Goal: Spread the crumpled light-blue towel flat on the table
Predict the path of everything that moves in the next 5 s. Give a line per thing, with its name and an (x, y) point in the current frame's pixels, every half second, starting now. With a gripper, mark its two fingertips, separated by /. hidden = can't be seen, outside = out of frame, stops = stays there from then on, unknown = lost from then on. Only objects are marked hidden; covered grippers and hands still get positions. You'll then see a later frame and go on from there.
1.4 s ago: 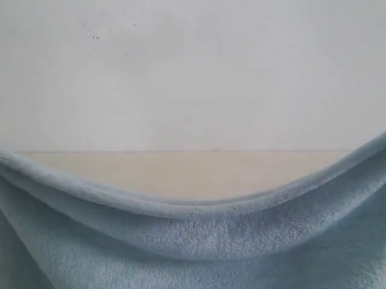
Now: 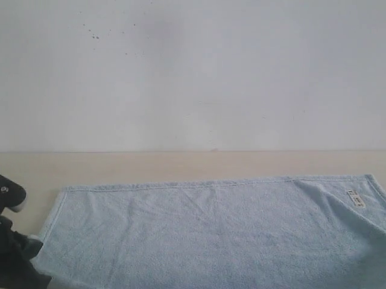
robot's left gripper: (36, 243)/(39, 245) (19, 267)/(43, 283) outside/(20, 178) (63, 196)/(65, 196) (99, 203)/(101, 203) (99, 204)/(101, 204) (99, 204)/(101, 204) (100, 202)/(102, 202) outside outside outside
robot's right gripper: outside outside outside outside (373, 190)/(373, 190) (378, 205)/(379, 205) outside outside (377, 132)/(378, 132) outside outside

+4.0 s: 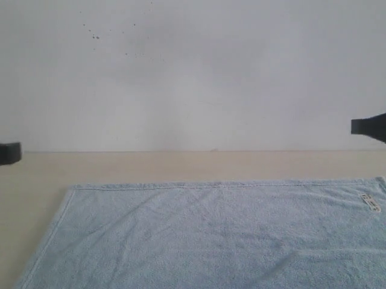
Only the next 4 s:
robot's right gripper: (377, 132)/(378, 132) outside outside outside outside outside stops

